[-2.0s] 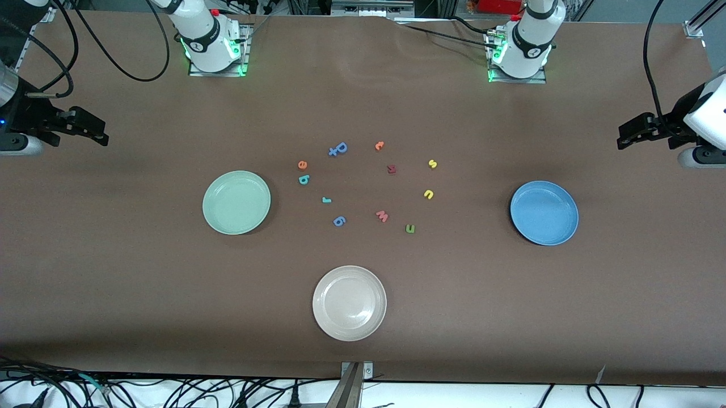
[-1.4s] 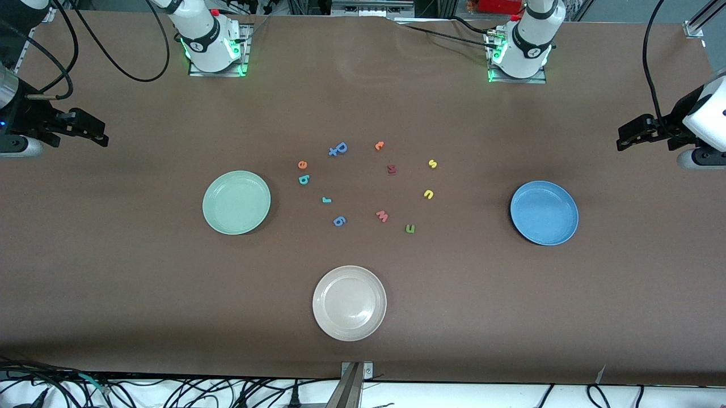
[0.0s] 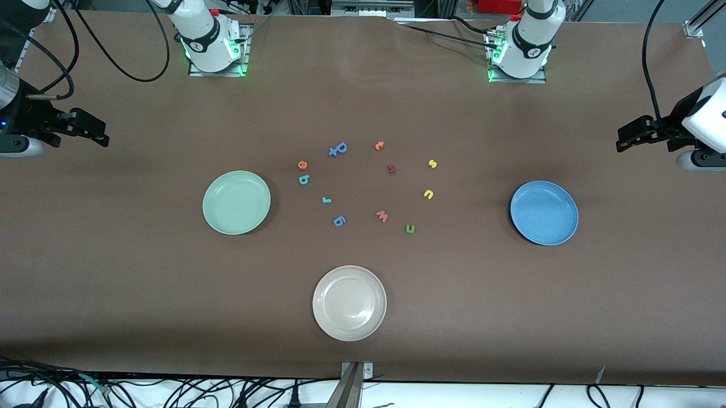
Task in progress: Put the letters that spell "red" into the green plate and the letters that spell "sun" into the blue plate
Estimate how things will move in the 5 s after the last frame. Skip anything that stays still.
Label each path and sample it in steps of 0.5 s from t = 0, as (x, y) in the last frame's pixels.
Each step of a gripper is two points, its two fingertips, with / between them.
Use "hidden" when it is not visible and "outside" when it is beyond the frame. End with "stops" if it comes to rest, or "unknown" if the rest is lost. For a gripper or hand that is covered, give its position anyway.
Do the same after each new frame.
robot's right gripper: (62, 143)/(106, 143) (66, 145)/(109, 145) (67, 146)/(111, 145) (67, 146)/(111, 145) (67, 146)/(111, 145) (68, 147)/(112, 146) (68, 147)/(112, 146) (68, 147)/(111, 146) (69, 148)/(112, 147) (91, 155)/(132, 153) (146, 156)/(186, 149)

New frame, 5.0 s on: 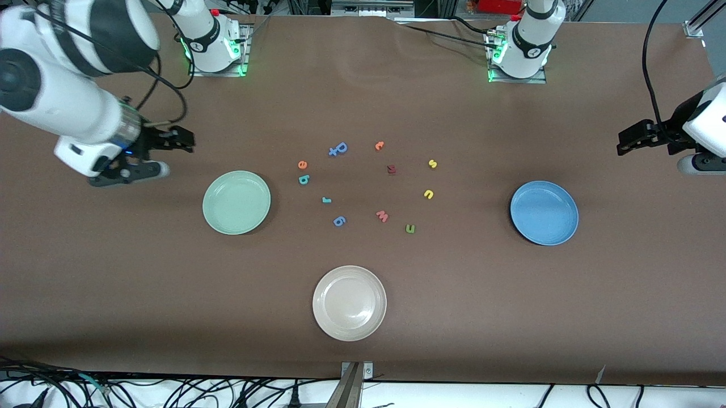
robot's left gripper: (620, 150)/(667, 150) (620, 150)/(667, 150) (613, 156)/(660, 156) (498, 185)/(537, 191) (437, 208)/(470, 213) (403, 220)/(435, 221) (399, 236)/(428, 237) (394, 231)/(423, 232) (397, 229)/(423, 230) (403, 230)/(413, 230) (416, 231)/(425, 231)
robot's right gripper: (150, 156)/(190, 150) (207, 168)/(245, 165) (258, 193)/(291, 197) (309, 192)/(338, 201) (314, 195)/(341, 204) (314, 197)/(337, 205) (318, 199)/(333, 204) (322, 200)/(330, 203) (321, 202)/(330, 205) (290, 212)/(299, 215) (247, 210)/(257, 212)

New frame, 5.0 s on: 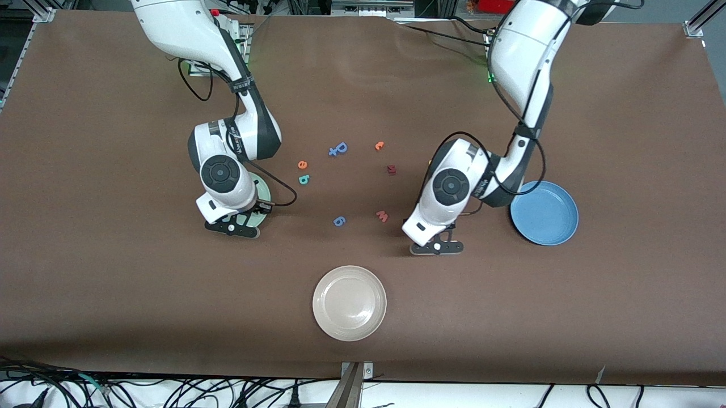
robot's left gripper: (418, 231)/(427, 231) (472, 232)/(481, 233) (530, 218)/(539, 220) (531, 214)/(551, 219) (492, 214)/(523, 224) (446, 209)/(476, 217) (423, 193)/(451, 199) (422, 192)/(450, 198) (414, 189)/(441, 195) (415, 193)/(439, 198) (420, 195)/(432, 197)
robot's right gripper: (246, 210)/(256, 212) (240, 199)/(253, 201) (236, 197)/(265, 203) (288, 182)/(313, 192) (290, 181)/(311, 191) (292, 177)/(313, 187) (303, 179)/(311, 183) (293, 184)/(301, 188) (239, 194)/(249, 196) (219, 197)/(229, 198) (214, 196)/(237, 199)

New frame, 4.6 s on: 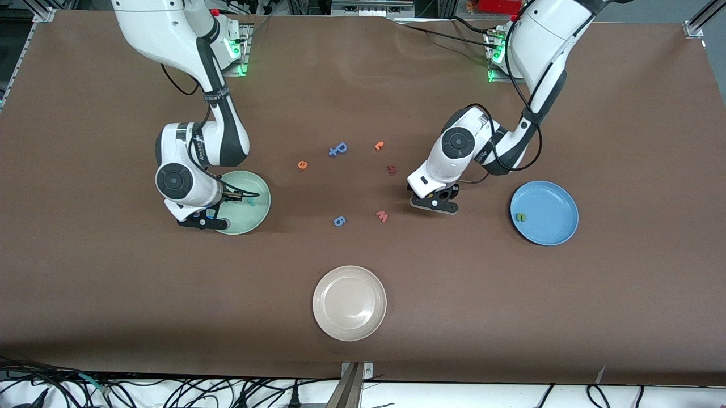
robot's left gripper: (416, 193)/(438, 198) (420, 196)/(429, 197) (424, 196)/(433, 197) (466, 211)/(476, 212) (520, 212)/(529, 214) (532, 209)/(553, 214) (500, 201)/(531, 207) (452, 182)/(482, 186) (427, 166)/(454, 170) (419, 162)/(447, 164) (421, 161)/(447, 163)
robot's right gripper: (221, 197)/(230, 198) (212, 197)/(240, 199) (238, 182)/(267, 187) (275, 166)/(302, 173) (288, 159)/(312, 166) (290, 164)/(310, 170) (294, 166)/(307, 169) (296, 167)/(304, 169) (278, 172)/(287, 174) (236, 184)/(245, 185) (220, 187)/(229, 187)

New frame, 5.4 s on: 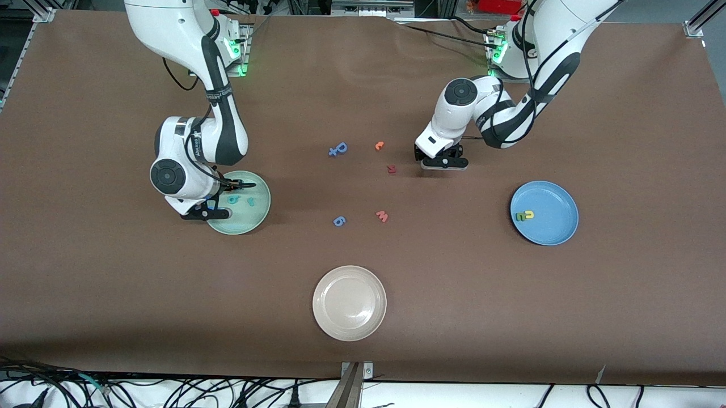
robot's left gripper: (424, 164)/(441, 164) (429, 165)/(437, 165) (437, 175)/(445, 174) (484, 201)/(493, 200) (533, 208)/(542, 209) (540, 207)/(558, 209) (563, 195)/(599, 196) (611, 181)/(654, 183) (625, 166)/(669, 166) (636, 136)/(684, 137) (634, 134)/(681, 136)
robot's right gripper: (216, 187)/(236, 187) (204, 195)/(235, 194) (171, 175)/(207, 173) (134, 160)/(175, 156) (103, 158)/(145, 155) (69, 119)/(112, 118) (64, 127)/(109, 127) (63, 133)/(108, 133) (63, 136)/(108, 136) (57, 134)/(101, 135) (55, 135)/(100, 136)

